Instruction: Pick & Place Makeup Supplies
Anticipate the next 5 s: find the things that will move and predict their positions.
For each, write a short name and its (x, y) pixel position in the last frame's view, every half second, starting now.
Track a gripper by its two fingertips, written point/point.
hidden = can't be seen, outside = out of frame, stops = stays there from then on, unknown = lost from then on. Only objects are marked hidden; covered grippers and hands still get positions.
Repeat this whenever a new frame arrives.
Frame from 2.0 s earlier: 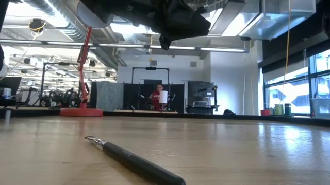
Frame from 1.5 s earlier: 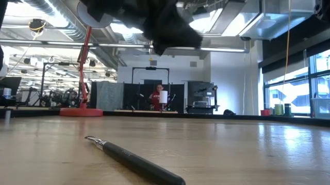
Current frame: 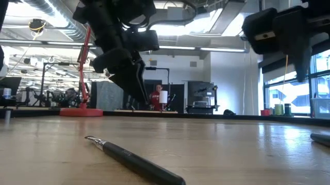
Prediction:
black fluffy makeup brush: (324, 140) (324, 140) (322, 135) (278, 45) hidden hidden hidden hidden (290, 131) stops
robot's left gripper: (146, 101)/(144, 103) (145, 101)/(143, 104) (144, 101)/(142, 104) (144, 101)/(142, 104) (143, 102)/(142, 104) (142, 102)/(141, 103) (137, 104)/(136, 106) (137, 104)/(135, 105) (196, 73)/(197, 71) (181, 92)/(183, 92) (170, 70)/(173, 69)
robot's right gripper: outside/(304, 78) outside outside (253, 35)/(249, 36) outside outside outside outside outside/(314, 5) (259, 80)/(260, 84) (246, 108)/(246, 109)

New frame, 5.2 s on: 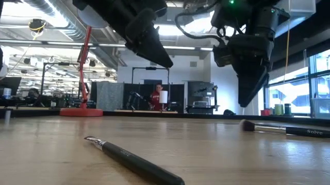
black angled makeup brush: (136, 161) (136, 161) (136, 161) (136, 161) (136, 161) (136, 161) (136, 161) (136, 161) (143, 155) (150, 147) (200, 104)
robot's left gripper: (169, 67)/(171, 67) (164, 72)/(166, 72) (163, 71)/(165, 72) (160, 71)/(163, 72) (156, 74)/(158, 74) (156, 73)/(158, 74) (154, 72)/(153, 73) (120, 79)/(104, 74) (106, 139)/(80, 144) (89, 151)/(88, 151) (175, 59)/(174, 59)
robot's right gripper: (240, 104)/(242, 107) (251, 137)/(252, 137) (240, 93)/(240, 93) outside outside outside outside outside outside outside (276, 34)/(273, 43)

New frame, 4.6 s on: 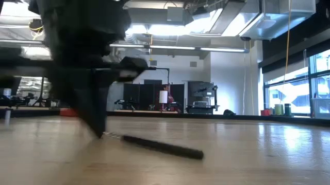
black angled makeup brush: (152, 145) (212, 94) (240, 81) (235, 103) (250, 85) (263, 65) hidden hidden hidden hidden hidden
robot's left gripper: (102, 137)/(102, 137) (184, 53)/(183, 54) (191, 65)/(191, 66) (195, 65)/(195, 66) (199, 59)/(199, 59) (210, 40)/(210, 41) (211, 41)/(211, 41) (193, 48)/(191, 57) (175, 83)/(173, 88) (151, 37)/(151, 40) (116, 47)/(114, 48)
robot's right gripper: outside (264, 28)/(261, 40) (211, 48)/(210, 62) (202, 66)/(202, 80) (215, 52)/(214, 64) (213, 44)/(211, 58) (210, 45)/(209, 48) (259, 9)/(259, 10) outside outside outside

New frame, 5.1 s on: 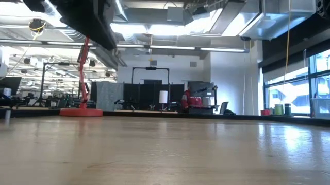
thin black makeup brush: hidden hidden hidden hidden (18, 121) (62, 90) (107, 50) (118, 36) (145, 6) (169, 49) (189, 73)
robot's left gripper: (114, 49)/(112, 49) (38, 101)/(27, 101) outside outside outside (53, 99)/(52, 99) (95, 62)/(95, 62) (109, 46)/(108, 47) (143, 17)/(142, 19) (174, 57)/(172, 59) (180, 65)/(178, 67)
robot's right gripper: outside outside outside outside outside outside outside outside/(272, 1) outside/(224, 14) (201, 22)/(201, 45) (173, 41)/(174, 63)

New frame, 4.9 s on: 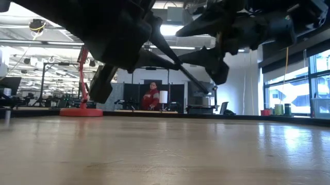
thin black makeup brush: (188, 74) (194, 70) (203, 71) hidden hidden hidden hidden hidden hidden hidden hidden
robot's left gripper: (179, 65)/(178, 67) (183, 61)/(181, 63) (177, 55)/(176, 59) (185, 60)/(188, 65) (177, 72)/(178, 73) (173, 70)/(174, 71) (173, 72)/(174, 72) (173, 72)/(174, 72) (172, 74)/(173, 74) (169, 76)/(170, 76) (168, 82)/(168, 82)
robot's right gripper: (176, 37)/(177, 60) (160, 52)/(161, 66) (172, 49)/(172, 51) outside outside outside outside outside outside outside (281, 21)/(281, 21)

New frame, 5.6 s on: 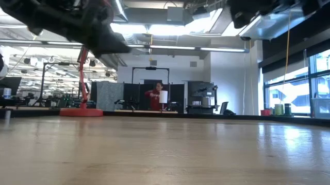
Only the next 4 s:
robot's left gripper: (132, 51)/(132, 51) (109, 45)/(109, 45) (104, 44)/(104, 44) (100, 34)/(100, 34) (100, 37)/(100, 37) (89, 34)/(89, 34) (82, 39)/(82, 39) stops
robot's right gripper: (226, 3)/(226, 3) outside (272, 26)/(272, 26) (277, 32)/(277, 32) (277, 30)/(277, 30) (277, 34)/(277, 34) (271, 37)/(271, 37) (269, 44)/(267, 45) (269, 44)/(267, 45)

